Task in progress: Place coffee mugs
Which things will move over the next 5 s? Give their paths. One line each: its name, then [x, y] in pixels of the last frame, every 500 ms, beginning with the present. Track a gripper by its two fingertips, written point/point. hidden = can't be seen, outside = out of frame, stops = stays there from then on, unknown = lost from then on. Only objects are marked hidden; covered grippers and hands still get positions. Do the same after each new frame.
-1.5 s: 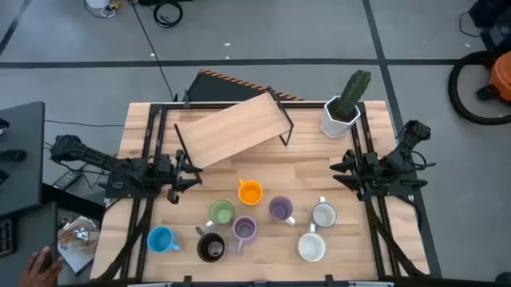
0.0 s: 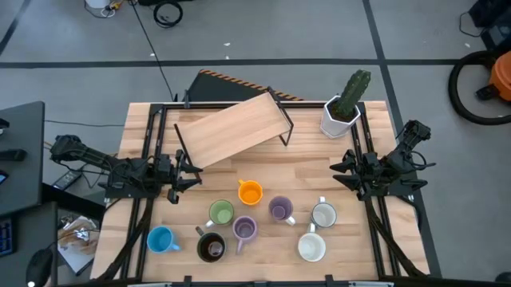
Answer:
robot's left gripper: [203, 171]/[202, 180] [203, 171]/[202, 179] [200, 168]/[198, 175] [195, 173]/[191, 182] [201, 173]/[199, 183] [205, 164]/[204, 174] [206, 168]/[205, 177] [210, 164]/[211, 173] [214, 164]/[216, 173] [214, 158]/[216, 167] [214, 159]/[216, 167]
robot's right gripper: [333, 176]/[330, 167] [333, 176]/[330, 167] [336, 169]/[332, 161] [338, 153]/[337, 145] [329, 153]/[330, 144] [298, 166]/[300, 156] [272, 181]/[272, 171] [259, 193]/[257, 184] [257, 202]/[253, 192] stops

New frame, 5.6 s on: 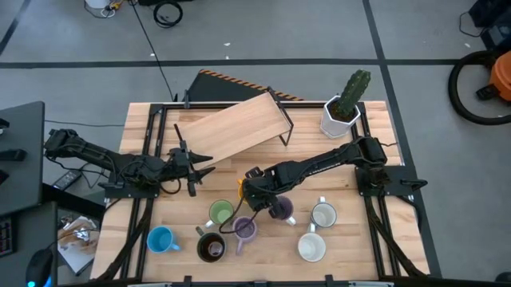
orange mug: [250, 192] [253, 191] hidden hidden [259, 176] [263, 173] [266, 169] [268, 158] [269, 132] [262, 119] [266, 114]
robot's right gripper: [260, 202]/[256, 196] [259, 199]/[258, 197] [260, 195]/[260, 194] [261, 192]/[260, 191] [264, 191]/[264, 190] [269, 188]/[268, 187] [272, 186]/[271, 185] [275, 173]/[274, 171] [274, 146]/[273, 145] [266, 129]/[266, 128] [270, 125]/[269, 124]

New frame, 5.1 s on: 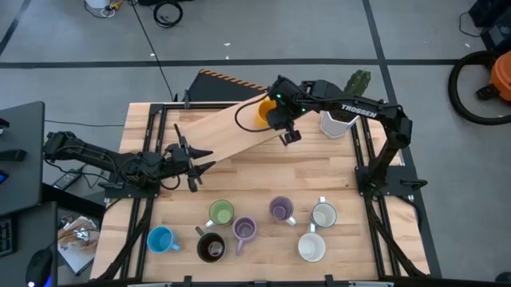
orange mug: [267, 114] [268, 114] [269, 113] [269, 108] [269, 105] [268, 102] [266, 99] stops
robot's left gripper: [214, 153]/[216, 161] [214, 152]/[216, 161] [214, 152]/[216, 161] [214, 152]/[216, 161] [212, 143]/[215, 151] stops
robot's right gripper: [272, 126]/[271, 125] [273, 128]/[272, 125] [274, 124]/[271, 118] [277, 116]/[275, 110] [276, 112]/[275, 106] [275, 107]/[274, 102] [275, 103]/[274, 97] [272, 107]/[271, 101] [270, 103]/[269, 97] [269, 104]/[269, 98] [265, 101]/[266, 96]

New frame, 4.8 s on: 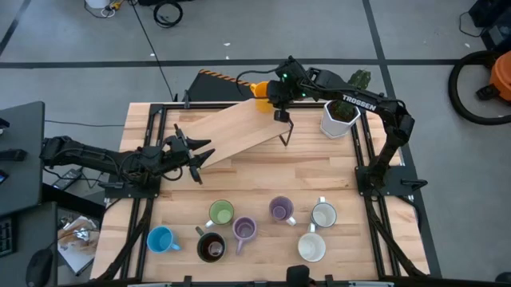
robot's left gripper: [212, 141]/[215, 149] [212, 141]/[215, 149] [212, 141]/[215, 149] [212, 141]/[215, 149] [213, 143]/[216, 151] [214, 155]/[216, 164] [213, 155]/[216, 164] [213, 148]/[216, 157] stops
robot's right gripper: [268, 103]/[268, 98] [265, 101]/[266, 96] [261, 102]/[262, 97] [260, 101]/[261, 96] [261, 103]/[263, 92] [265, 137]/[264, 125] [274, 182]/[271, 170] [280, 202]/[278, 190] [290, 218]/[287, 208] [292, 216]/[288, 206] [290, 214]/[288, 210]

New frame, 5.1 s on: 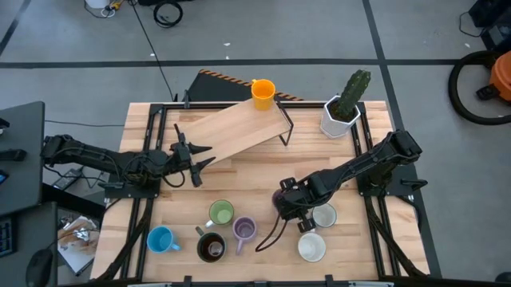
purple mug with white handle: [283, 202] [281, 185] [278, 169] [276, 138] [276, 124] [276, 120] [275, 119] stops
robot's right gripper: [289, 213]/[289, 211] [288, 201]/[288, 201] [286, 177]/[285, 176] [281, 140]/[280, 140] [282, 131]/[282, 131] [282, 130]/[281, 129] [281, 128]/[280, 126] [281, 126]/[279, 119] [281, 122]/[280, 114] [283, 119]/[282, 111] [264, 129]/[264, 120]

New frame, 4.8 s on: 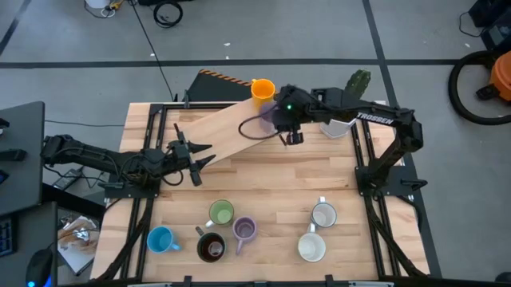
robot's left gripper: [213, 146]/[216, 154] [213, 146]/[216, 154] [213, 146]/[216, 154] [213, 146]/[216, 155] [213, 146]/[216, 155] [217, 166]/[217, 176] [217, 178]/[215, 187] [223, 194]/[222, 203] [225, 212]/[225, 221] [226, 220]/[227, 229] [222, 216]/[223, 225]
robot's right gripper: [278, 123]/[277, 114] [262, 129]/[261, 121] [265, 123]/[264, 116] [267, 120]/[266, 113] [268, 119]/[267, 112] [262, 134]/[261, 126] [267, 176]/[266, 168] [276, 174]/[276, 166] [279, 170]/[280, 163] [276, 167]/[277, 159] [275, 166]/[275, 158]

